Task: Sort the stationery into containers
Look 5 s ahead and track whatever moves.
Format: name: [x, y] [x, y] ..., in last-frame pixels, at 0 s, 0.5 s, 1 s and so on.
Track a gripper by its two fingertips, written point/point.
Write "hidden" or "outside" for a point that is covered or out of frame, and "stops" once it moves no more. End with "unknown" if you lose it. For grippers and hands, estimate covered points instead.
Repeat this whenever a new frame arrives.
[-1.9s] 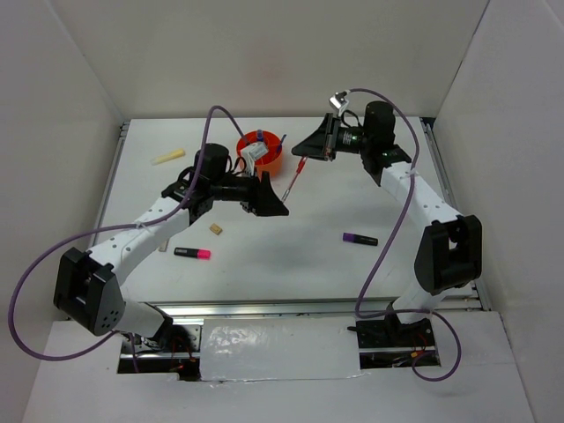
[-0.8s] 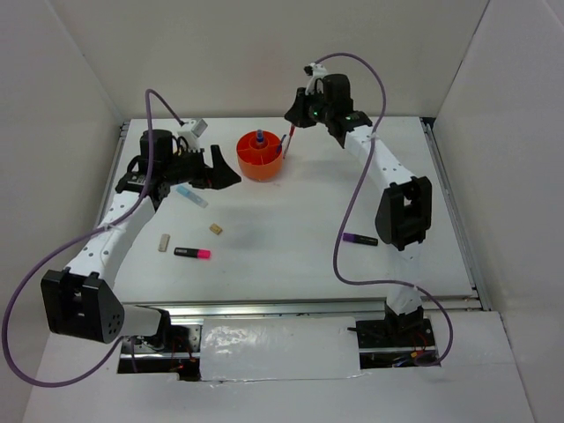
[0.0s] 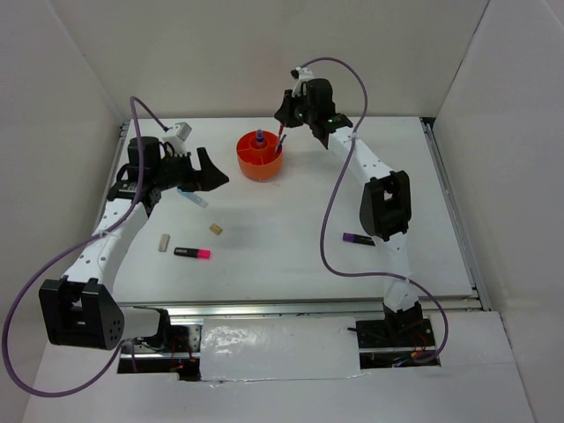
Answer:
black highlighter with pink cap: [192, 253] [192, 253] [192, 253] [192, 252] [218, 216] [240, 189] [243, 189] [249, 175] [263, 143] [259, 148] [258, 158]
robot's left gripper: [207, 178]/[227, 178] [194, 190]/[209, 203] [191, 242]/[196, 259] [189, 244]/[192, 259] [211, 212]/[215, 219] [241, 192]/[247, 198] [243, 188]/[249, 193] [237, 183]/[251, 194] [196, 174]/[222, 185] [188, 178]/[214, 187] [208, 180]/[228, 193]
robot's right gripper: [275, 116]/[276, 116] [267, 130]/[281, 127] [314, 122]/[328, 118] [312, 159]/[321, 157] [299, 168]/[311, 167] [252, 170]/[262, 170] [251, 175]/[256, 175] [249, 174]/[251, 174] [264, 129]/[267, 128] [259, 143]/[262, 142] [270, 147]/[281, 142]

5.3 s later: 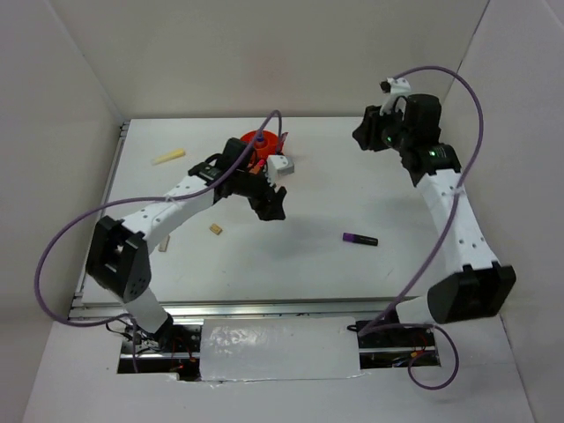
black highlighter with purple cap: [360, 239] [360, 239] [360, 239] [360, 240] [305, 214] [271, 215] [263, 216] [261, 210] [256, 191] [240, 158] [241, 143]
robot's left gripper: [276, 199]/[284, 216] [284, 195]/[294, 213] [260, 189]/[272, 207] [250, 196]/[262, 212] [235, 191]/[249, 199] [241, 192]/[252, 191] [250, 195]/[258, 194] [254, 198]/[261, 198] [251, 185]/[254, 185] [233, 138]/[237, 140] [237, 126]/[242, 127]
robot's right gripper: [351, 135]/[362, 132] [366, 220]/[374, 214] [363, 243]/[369, 235] [360, 245]/[364, 238] [309, 218]/[312, 212] [270, 225]/[274, 219] [263, 222]/[267, 216] [263, 219]/[268, 213] [258, 222]/[273, 203] [291, 199]/[309, 182] [294, 200]/[312, 185]

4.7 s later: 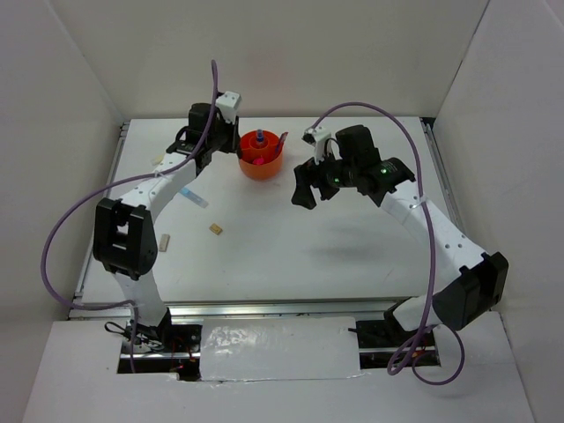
black highlighter with pink cap: [257, 164] [257, 164] [263, 162] [267, 161] stops
black highlighter with purple cap: [238, 147] [244, 139] [253, 152] [260, 161] stops
light blue highlighter: [192, 197] [192, 197] [192, 197] [192, 197] [188, 198] [187, 189] [202, 157] [233, 137] [238, 135] [240, 139] [243, 144]
robot's left gripper: [235, 137]/[240, 138] [241, 128]/[245, 129] [236, 137]/[254, 143] [175, 156]/[192, 150] [175, 192]/[189, 186] [177, 192]/[182, 189] [198, 132]/[205, 130] [232, 111]/[238, 111] [234, 112]/[240, 112] [237, 118]/[244, 118] [234, 121]/[248, 120]

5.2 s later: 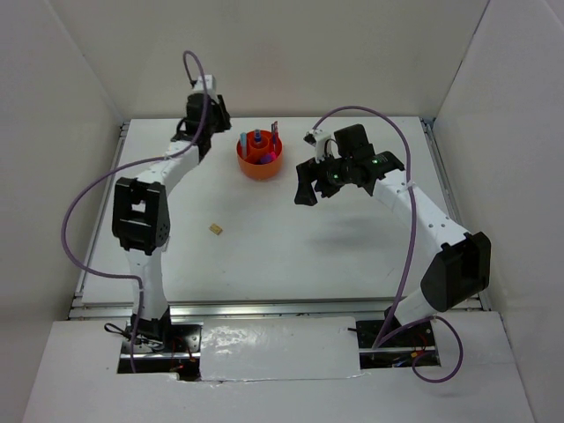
pale yellow highlighter: [168, 157] [168, 157] [168, 157] [170, 157] [171, 157] [173, 158] [174, 159] [176, 158] [202, 156] [232, 162] [245, 174]
robot's left gripper: [219, 116]/[228, 115] [138, 122]/[152, 125] [166, 154]/[181, 159] [162, 150]/[178, 153] [166, 163]/[177, 165] [166, 166]/[181, 167] [166, 161]/[180, 158] [173, 157]/[179, 156] [198, 162]/[203, 160] [232, 151]/[237, 154] [249, 169]/[253, 173]
robot's right gripper: [296, 200]/[314, 189] [295, 201]/[313, 190] [294, 202]/[312, 190] [294, 202]/[312, 191] [294, 203]/[311, 192] [293, 203]/[311, 192] [294, 204]/[311, 193] [294, 204]/[311, 193] [286, 194]/[302, 187] [273, 160]/[285, 159] [256, 159]/[269, 161]

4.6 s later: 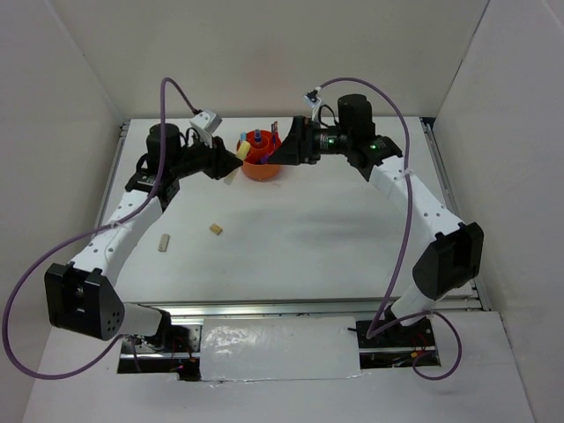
red pen: [275, 139] [275, 139] [275, 139] [275, 139] hidden hidden hidden hidden hidden hidden [248, 135]
light blue highlighter: [244, 146] [244, 146] [244, 146] [244, 146] [244, 146] [244, 146] [244, 146] [244, 146] [244, 146] hidden [251, 159]
pale yellow highlighter: [237, 163] [247, 176] [251, 176] [252, 175] [255, 157] [248, 145] [246, 145] [244, 144] [243, 145] hidden hidden
robot's left gripper: [237, 158]/[243, 161] [250, 169]/[254, 173] [254, 167]/[259, 171] [248, 163]/[260, 172] [192, 147]/[217, 150] [180, 164]/[206, 166] [177, 174]/[203, 175] stops
robot's right gripper: [267, 160]/[280, 160] [255, 160]/[268, 162] [256, 161]/[263, 164] [257, 159]/[260, 160] [282, 135]/[286, 135] [258, 118]/[263, 116] [246, 134]/[251, 131] [241, 133]/[246, 130] [240, 142]/[244, 139] [246, 154]/[251, 151] [270, 154]/[274, 150]

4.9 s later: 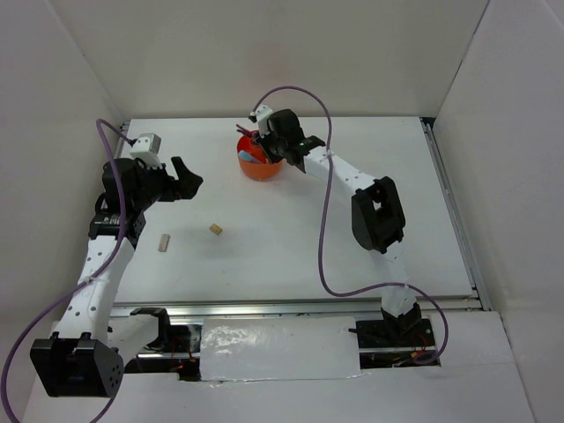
light blue highlighter: [249, 159] [259, 164] stops
grey rectangular eraser: [164, 242] [164, 242] [164, 242] [164, 242] [162, 242] [169, 233] [197, 197] [242, 143] [250, 138] [250, 144] [250, 148]
robot's left gripper: [175, 178]/[201, 177] [175, 178]/[201, 178] [168, 192]/[195, 191] [150, 228]/[175, 226] [155, 244]/[170, 243] [161, 238]/[168, 238] [189, 173]/[195, 173] [242, 131]/[247, 132] [248, 130]/[253, 131] [249, 138]/[254, 138] [247, 142]/[255, 142]
robot's right gripper: [265, 154]/[269, 151] [276, 156]/[280, 153] [273, 162]/[284, 153] [274, 141]/[287, 132] [280, 147]/[294, 138] [284, 150]/[297, 141] [289, 150]/[303, 142] [304, 151]/[318, 145] [309, 151]/[324, 145] stops

